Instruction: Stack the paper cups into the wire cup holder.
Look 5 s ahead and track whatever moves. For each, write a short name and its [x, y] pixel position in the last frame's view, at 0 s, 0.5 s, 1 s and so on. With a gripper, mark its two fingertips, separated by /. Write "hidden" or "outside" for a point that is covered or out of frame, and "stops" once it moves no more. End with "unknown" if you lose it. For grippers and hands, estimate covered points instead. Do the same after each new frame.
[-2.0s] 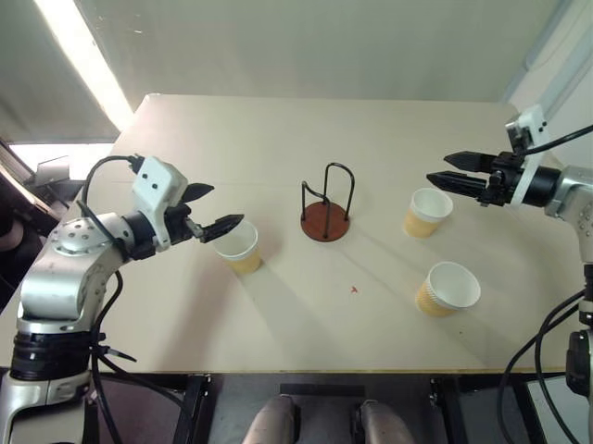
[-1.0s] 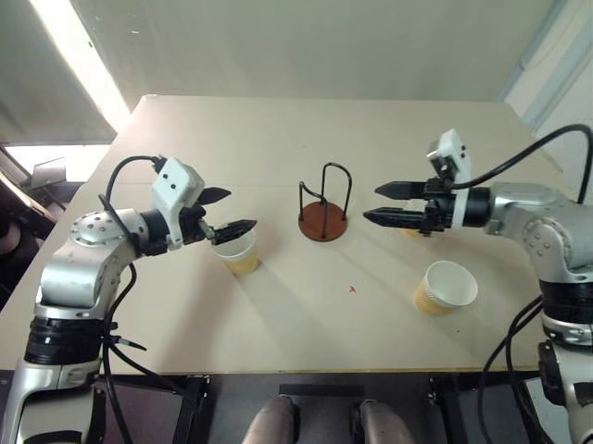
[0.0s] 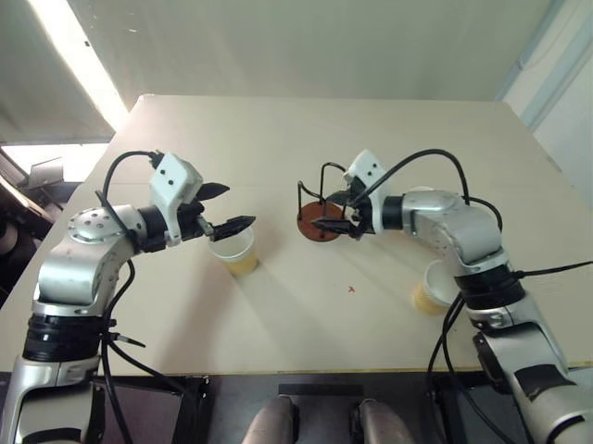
wire cup holder with round wooden base: [325, 206] [331, 224] [337, 246] [344, 268] stops
yellow and white paper cup: [426, 212] [426, 212] [426, 212] [426, 212] [426, 212] [426, 212] [426, 212] [423, 212] [418, 211] [394, 197] [365, 216]
left gripper: [230, 188]/[257, 217] [244, 200]/[263, 234] [261, 216]/[272, 255] [278, 232]/[280, 277] [278, 231]/[281, 276] [275, 233]/[276, 279] [281, 230]/[280, 277] [280, 231]/[280, 279] [280, 231]/[280, 279] [279, 223]/[280, 270] [283, 225]/[284, 272]
right gripper: [325, 198]/[310, 222] [326, 217]/[315, 235] [332, 242]/[325, 255] [337, 268]/[335, 275] [352, 270]/[355, 309] [396, 197]/[394, 236] [409, 195]/[407, 227] [419, 207]/[421, 237] [420, 214]/[415, 223] [406, 204]/[398, 220] [373, 227]/[369, 241]

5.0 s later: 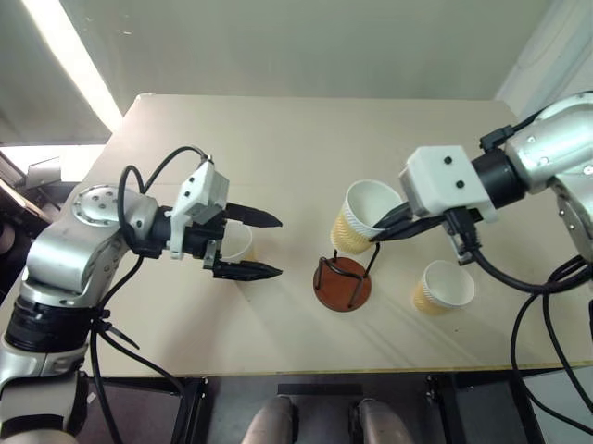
yellow and white paper cup: [365, 216] [358, 239] [348, 263] stops
yellow and white paper cup: [236, 247] [236, 247] [236, 247] [236, 247] [236, 247] [244, 249] [306, 222] [359, 210] [359, 224] [356, 241] [356, 257]
left gripper: [283, 225]/[284, 272] [277, 220]/[279, 269] [271, 215]/[273, 265] [243, 243]/[239, 292] [237, 245]/[238, 290] [246, 256]/[249, 265] [304, 232]/[306, 242] [354, 220]/[356, 233] [352, 234]/[353, 246] [348, 251]/[347, 262] [373, 220]/[341, 268]
right gripper: [373, 227]/[369, 241] [370, 205]/[368, 230] [368, 173]/[368, 213] [382, 179]/[384, 213] [383, 181]/[383, 216] [385, 183]/[385, 220] [404, 206]/[407, 244] [422, 222]/[426, 261] [426, 224]/[428, 264] [423, 216]/[424, 256] [417, 210]/[415, 249]

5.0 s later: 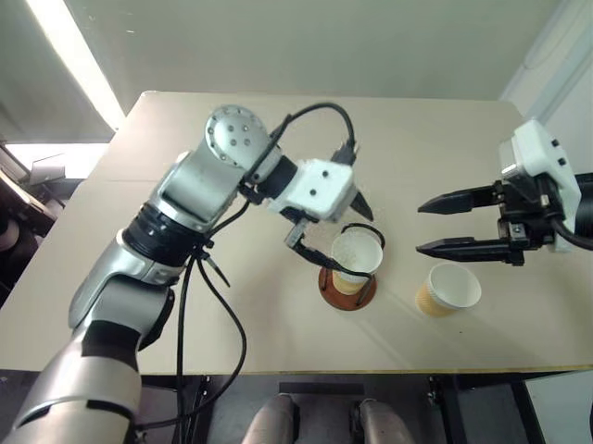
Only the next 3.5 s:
yellow and white paper cup: [446, 288] [446, 288] [446, 288] [445, 275] [448, 216] [379, 213] [378, 232] [360, 250]
left gripper: [373, 220]/[341, 268] [304, 174]/[296, 228] [294, 171]/[292, 226] [271, 191]/[268, 242] [246, 200]/[244, 249] [254, 199]/[251, 249] [257, 201]/[253, 250] [258, 199]/[256, 249]
right gripper: [417, 210]/[415, 249] [444, 281]/[443, 317] [454, 290]/[455, 325] [446, 284]/[440, 292] [456, 223]/[446, 237] [389, 220]/[382, 237] [385, 241]/[380, 255] [355, 210]/[361, 247]

